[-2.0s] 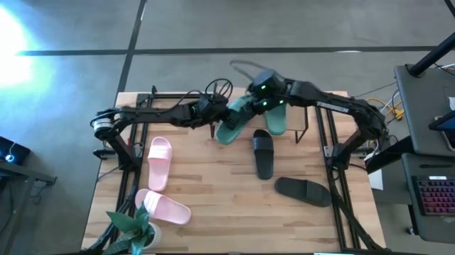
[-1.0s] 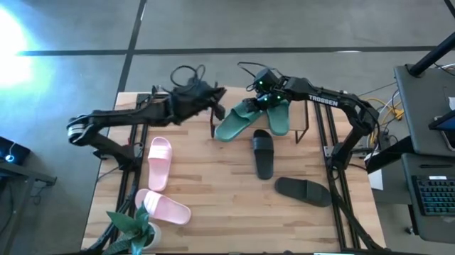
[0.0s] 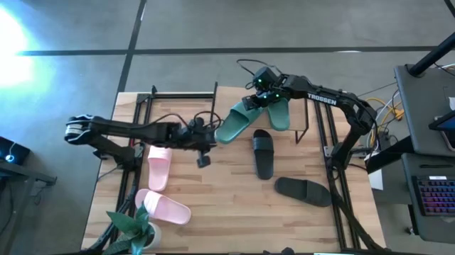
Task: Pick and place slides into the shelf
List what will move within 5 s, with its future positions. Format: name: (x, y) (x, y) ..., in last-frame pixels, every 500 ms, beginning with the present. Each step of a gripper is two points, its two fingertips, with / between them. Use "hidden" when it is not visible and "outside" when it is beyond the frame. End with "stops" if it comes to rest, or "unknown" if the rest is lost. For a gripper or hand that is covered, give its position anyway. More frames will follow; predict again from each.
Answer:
teal slide: (238, 121) (246, 119) (249, 114) (252, 108) (252, 106) (252, 104) (251, 101) (251, 101) (251, 101) (246, 100) (244, 103)
teal slide: (277, 106) (280, 103) (280, 102) (279, 102) (279, 102) (279, 102) (277, 102) (274, 103) (274, 103) (268, 101) (267, 104)
robot's left gripper: (216, 142)/(216, 144) (233, 138)/(233, 139) (247, 135)/(247, 137) (247, 132)/(247, 133) (248, 128)/(248, 129) (241, 130)/(241, 132) (245, 127)/(245, 128) (228, 115)/(228, 117) (201, 87)/(202, 88) (208, 109)/(209, 110) (197, 110)/(198, 111)
robot's right gripper: (250, 106)/(250, 106) (251, 104)/(251, 104) (257, 95)/(257, 95) (253, 98)/(255, 98) (270, 92)/(274, 91) (292, 95)/(293, 95) (285, 104)/(287, 103) (298, 98)/(299, 98) (296, 100)/(298, 99) (284, 101)/(285, 100) (281, 99)/(283, 99)

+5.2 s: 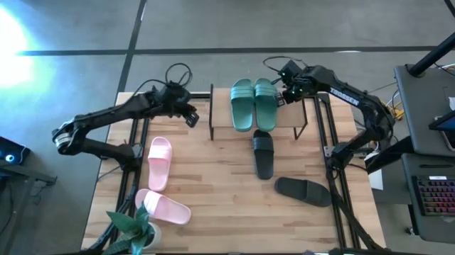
black slide: (304, 192) (304, 192) (304, 192) (304, 192) (304, 192) (304, 192) (302, 191) (296, 188) (290, 186) (279, 179) (262, 169)
robot's left gripper: (194, 108)/(195, 109) (203, 131)/(204, 132) (209, 145)/(210, 146) (210, 158)/(210, 160) (210, 163)/(210, 165) (210, 162)/(210, 163) (210, 162)/(210, 163) (210, 160)/(210, 162) (210, 160)/(210, 162) (207, 157)/(208, 158) (205, 156)/(205, 157)
robot's right gripper: (286, 101)/(287, 101) (295, 135)/(296, 134) (302, 178)/(303, 177) (309, 192)/(311, 190) (307, 190)/(316, 185) (305, 190)/(315, 186) (312, 190)/(317, 188) (305, 189)/(305, 189) (279, 171)/(279, 171) (251, 164)/(251, 164) (243, 152)/(243, 152)

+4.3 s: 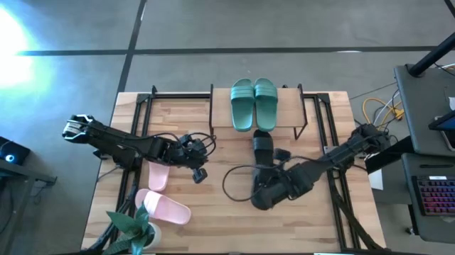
black slide: (287, 184) (270, 174) (253, 163) (245, 158) stops
robot's left gripper: (207, 158)/(208, 160) (205, 156)/(206, 158) (205, 154)/(206, 155) (205, 154)/(206, 155) (205, 154)/(206, 155) (206, 164)/(207, 165) (210, 170)/(210, 171) (209, 170)/(210, 171) (209, 170)/(210, 171) (209, 167)/(210, 168) (224, 168)/(225, 170)
robot's right gripper: (266, 170)/(266, 170) (244, 151)/(244, 151) (244, 147)/(244, 147) (243, 150)/(243, 146) (247, 153)/(247, 148) (264, 160)/(265, 158) (270, 168)/(270, 167) (269, 171)/(269, 170) (272, 170)/(272, 170) (268, 156)/(268, 155) (273, 148)/(274, 147)

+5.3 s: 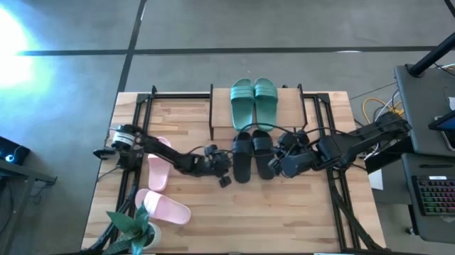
teal slide: (242, 105) (242, 105) (243, 105) (243, 105) (241, 108) (238, 113) (235, 118) (237, 106) stops
teal slide: (266, 105) (266, 105) (266, 105) (266, 105) (264, 107) (262, 111) (259, 115) (261, 109) stops
small wooden shelf: (257, 110) (257, 110) (257, 110) (257, 110) (256, 113) (253, 118) (250, 123) (253, 115) stops
black slide: (264, 154) (273, 152) (277, 151) (280, 151) (282, 151) stops
black slide: (242, 157) (254, 154) (258, 153) (262, 152) stops
robot's left gripper: (232, 163)/(233, 164) (244, 158)/(245, 159) (244, 150)/(245, 151) (246, 140)/(247, 141) (254, 143)/(254, 144) (244, 147)/(244, 148) (243, 164)/(244, 165) (244, 147)/(245, 148) (244, 160)/(244, 162) (206, 170)/(207, 171) (204, 177)/(205, 179)
robot's right gripper: (273, 149)/(273, 148) (273, 151)/(273, 151) (273, 152)/(273, 151) (273, 152)/(273, 151) (272, 152)/(273, 151) (273, 152)/(274, 152) (274, 153)/(275, 153) (274, 155)/(275, 155) (274, 155)/(275, 155) (276, 159)/(276, 159) (274, 176)/(274, 176)

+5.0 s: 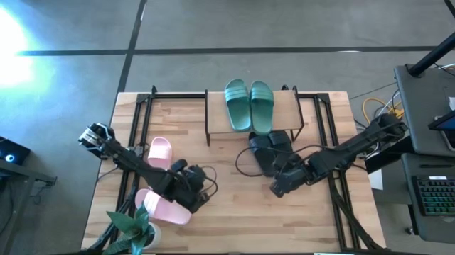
robot's left gripper: (204, 177)/(205, 179) (206, 171)/(207, 172) (205, 173)/(207, 174) (205, 173)/(206, 174) (205, 173)/(206, 174) (205, 173)/(206, 174) (197, 192)/(198, 194) (187, 169)/(188, 170) (164, 148)/(164, 149) (158, 182)/(158, 184) (156, 180)/(156, 181)
robot's right gripper: (274, 176)/(274, 176) (258, 180)/(258, 180) (249, 165)/(249, 165) (248, 157)/(248, 156) (255, 149)/(255, 148) (242, 159)/(242, 158) (229, 175)/(230, 175) (225, 190)/(225, 189) (203, 199)/(204, 198) (200, 186)/(200, 186) (204, 167)/(205, 167)

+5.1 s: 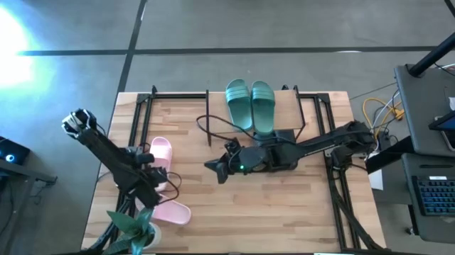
pink slide: (159, 164) (160, 163) (165, 160) (167, 159) (161, 162) (159, 163) (159, 163) (160, 163) (167, 166) (184, 167) (207, 168)
robot's left gripper: (158, 176)/(158, 178) (166, 181)/(167, 182) (173, 175)/(174, 177) (190, 169)/(190, 170) (167, 164)/(167, 165) (162, 161)/(164, 166) (158, 153)/(157, 160) (156, 150)/(156, 155) (160, 150)/(160, 150) (185, 158)/(185, 158) (221, 168)/(221, 168)
robot's right gripper: (205, 164)/(206, 164) (212, 164)/(212, 163) (216, 167)/(216, 167) (217, 167)/(217, 167) (217, 167)/(218, 167) (220, 167)/(221, 166) (221, 165)/(222, 164) (221, 162)/(222, 161) (221, 161)/(222, 161) (223, 158)/(224, 157) (261, 128)/(261, 128)

